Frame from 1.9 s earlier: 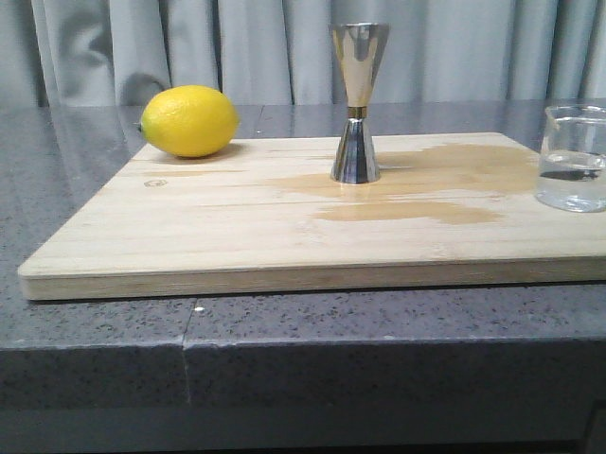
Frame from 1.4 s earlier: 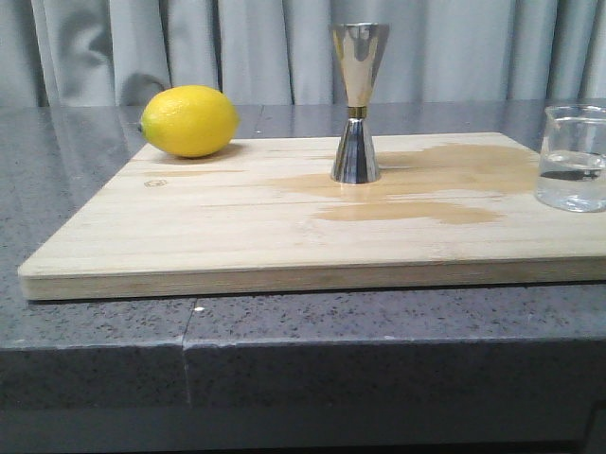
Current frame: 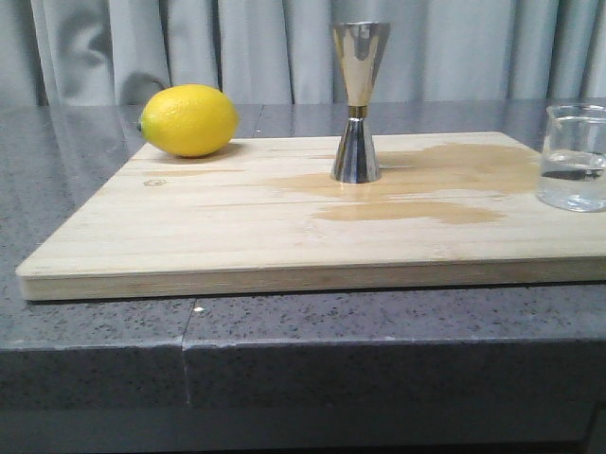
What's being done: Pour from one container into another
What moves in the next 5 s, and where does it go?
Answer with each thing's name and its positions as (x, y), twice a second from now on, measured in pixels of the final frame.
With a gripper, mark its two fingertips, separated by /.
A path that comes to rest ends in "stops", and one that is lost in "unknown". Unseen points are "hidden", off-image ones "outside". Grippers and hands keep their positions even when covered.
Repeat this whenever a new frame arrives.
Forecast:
steel double-cone jigger: (358, 103) (358, 103) (358, 103) (358, 103) (358, 103) (358, 103) (358, 103) (358, 103) (373, 43) hidden hidden
robot's left gripper: outside outside outside (266, 84)/(306, 91) (307, 101)/(347, 109) (335, 109)/(374, 116) (373, 113)/(412, 119) (381, 132)/(404, 136) (398, 120)/(411, 119) outside outside

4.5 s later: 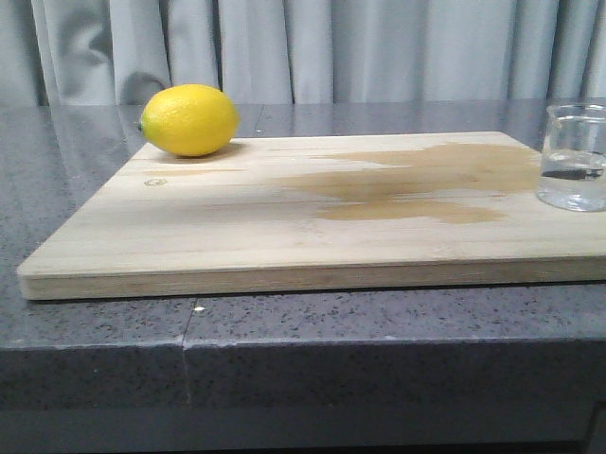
small clear glass beaker: (575, 158) (575, 158) (575, 158) (575, 158) (575, 158) (575, 158) (575, 158) (575, 153) (577, 142) hidden hidden
robot's right gripper: outside outside (597, 158)/outside (544, 162)/outside (527, 171)/(602, 156) (516, 182)/(589, 167) (515, 167)/(580, 154) (522, 167)/(572, 157) (524, 160)/(574, 151) (481, 11)/outside outside

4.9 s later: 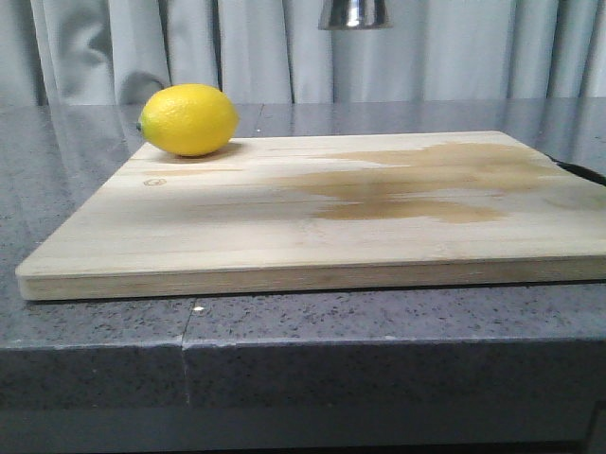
steel double-cone jigger: (354, 11) (349, 23) (349, 23) (348, 23) (349, 24) (353, 24) (353, 25) (351, 26) stops

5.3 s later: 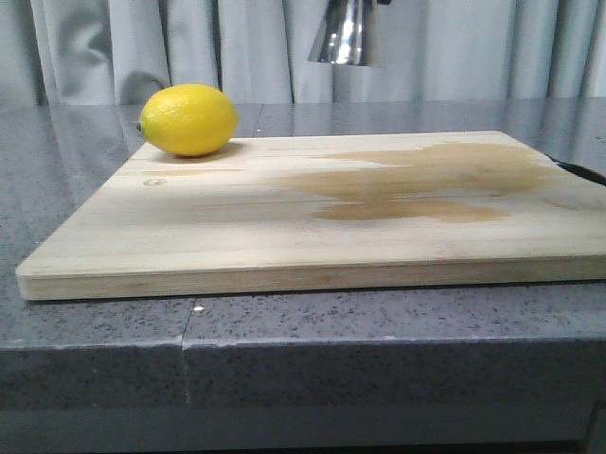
steel double-cone jigger: (347, 28) (351, 27) (352, 27) (350, 27) (350, 26) (350, 27) (349, 27) (349, 27) (348, 28) (337, 39) (319, 57)
small clear glass beaker: hidden hidden hidden hidden (464, 30) (452, 71) (437, 123) stops
robot's left gripper: outside outside outside outside outside outside outside outside outside (411, 24)/(421, 21) (371, 64)/(379, 63)
robot's right gripper: outside outside outside outside outside (404, 106)/(437, 97) (399, 133)/(431, 124) (394, 125)/(438, 115) (394, 54)/(450, 45) outside outside

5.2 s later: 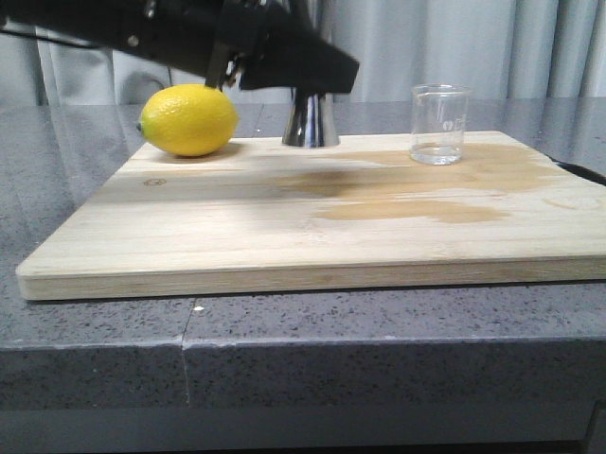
steel double-cone jigger: (312, 64) (282, 94) (287, 110) stops
robot's left gripper: (348, 77)/(355, 76) (317, 117)/(322, 118) (322, 131)/(328, 133) (322, 132)/(328, 133) (319, 131)/(333, 136) (296, 141)/(310, 146) (275, 132)/(285, 133) (254, 131)/(262, 131) (218, 21)/(223, 18) outside outside

